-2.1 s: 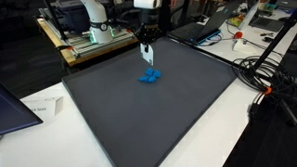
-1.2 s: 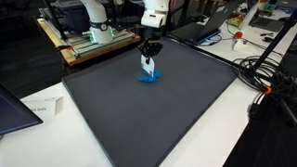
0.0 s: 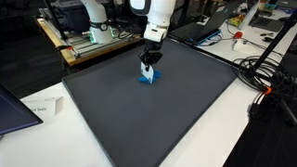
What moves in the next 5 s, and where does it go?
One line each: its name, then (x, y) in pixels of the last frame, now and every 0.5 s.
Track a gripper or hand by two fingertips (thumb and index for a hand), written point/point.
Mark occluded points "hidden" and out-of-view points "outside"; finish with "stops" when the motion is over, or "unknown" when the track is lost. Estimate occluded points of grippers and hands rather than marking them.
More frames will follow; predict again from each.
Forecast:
white dough scraper: (147, 73) (147, 74) (147, 75) (146, 75) (146, 75) (144, 74) (139, 71) (130, 69) (125, 64) (123, 62) (123, 61)
blue dough wedge: (142, 79) (142, 80) (142, 80) (142, 80) (142, 80) (141, 80) (137, 79) (132, 78) (130, 76) stops
gripper: (147, 71)/(148, 71) (147, 72)/(148, 72) (147, 73)/(148, 73) (147, 73)/(147, 73) (146, 74)/(146, 73) (144, 73)/(144, 72) (139, 70)/(139, 70) (129, 67)/(129, 67) (121, 63)/(122, 62) (122, 58)/(122, 58) (123, 58)/(124, 58)

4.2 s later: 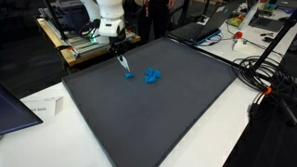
white dough scraper: (123, 62) (123, 62) (123, 61) (124, 59) (132, 51) (136, 45) (139, 40) (143, 35) (148, 33) (152, 39) (152, 45)
hand on the right: (168, 6)/(169, 9) (168, 6)/(170, 9) (169, 6)/(170, 9) (170, 6)/(171, 9) (171, 6)/(173, 9) (172, 6)/(173, 9) (173, 6)/(174, 10) (174, 6)/(175, 10) (174, 6)/(175, 10) outside outside
gripper: (121, 61)/(122, 60) (123, 58)/(123, 57) (121, 59)/(122, 59) (123, 56)/(123, 56) (129, 47)/(130, 47) (137, 45)/(137, 45) (137, 43)/(138, 43) (143, 32)/(144, 32) (150, 30)/(151, 30) (154, 39)/(155, 40) (153, 47)/(153, 48)

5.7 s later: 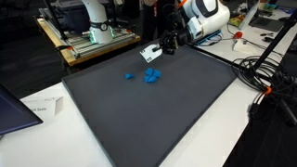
white dough scraper: (151, 53) (153, 48) (154, 51) (155, 50) (157, 49) (156, 50) (156, 52) (159, 52) (159, 52) (156, 52) (152, 53)
gripper: (153, 51)/(154, 52) (155, 46)/(156, 46) (155, 50)/(156, 50) (155, 49)/(155, 50) (157, 48)/(157, 48) (156, 49)/(157, 49) (155, 50)/(156, 50) (156, 50)/(156, 50) (155, 51)/(156, 50) (152, 50)/(153, 50) (146, 49)/(147, 48)

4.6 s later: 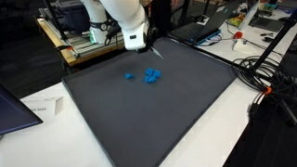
white dough scraper: (156, 52) (151, 53) (146, 54) (143, 56) (144, 60) (144, 65) (147, 67) (152, 68) (156, 67) (155, 65) (155, 61)
gripper: (151, 50)/(151, 50) (146, 49)/(146, 48) (140, 50)/(140, 49) (137, 54)/(138, 53) (138, 59)/(139, 58) (138, 63)/(138, 63) (141, 65)/(142, 64) (148, 67)/(149, 67) (151, 65)/(152, 64) (151, 63)/(152, 62) (150, 58)/(150, 58)

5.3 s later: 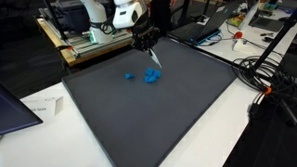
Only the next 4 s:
white dough scraper: (155, 58) (153, 54) (152, 42) (150, 30) (150, 18) (149, 10) (140, 24) (146, 57) (161, 72)
hand on the right: (169, 6)/(171, 8) (170, 6)/(172, 8) (171, 6)/(172, 9) (173, 7)/(173, 10) (173, 7)/(173, 11) (169, 9)/(169, 13) (156, 9)/(156, 13) (153, 16)/(152, 19) (152, 23)/(153, 26)
gripper: (151, 55)/(152, 55) (151, 52)/(152, 51) (145, 42)/(146, 42) (147, 29)/(148, 29) (150, 17)/(150, 17) (150, 8)/(150, 7) (139, 8)/(139, 8) (129, 6)/(131, 3) unknown

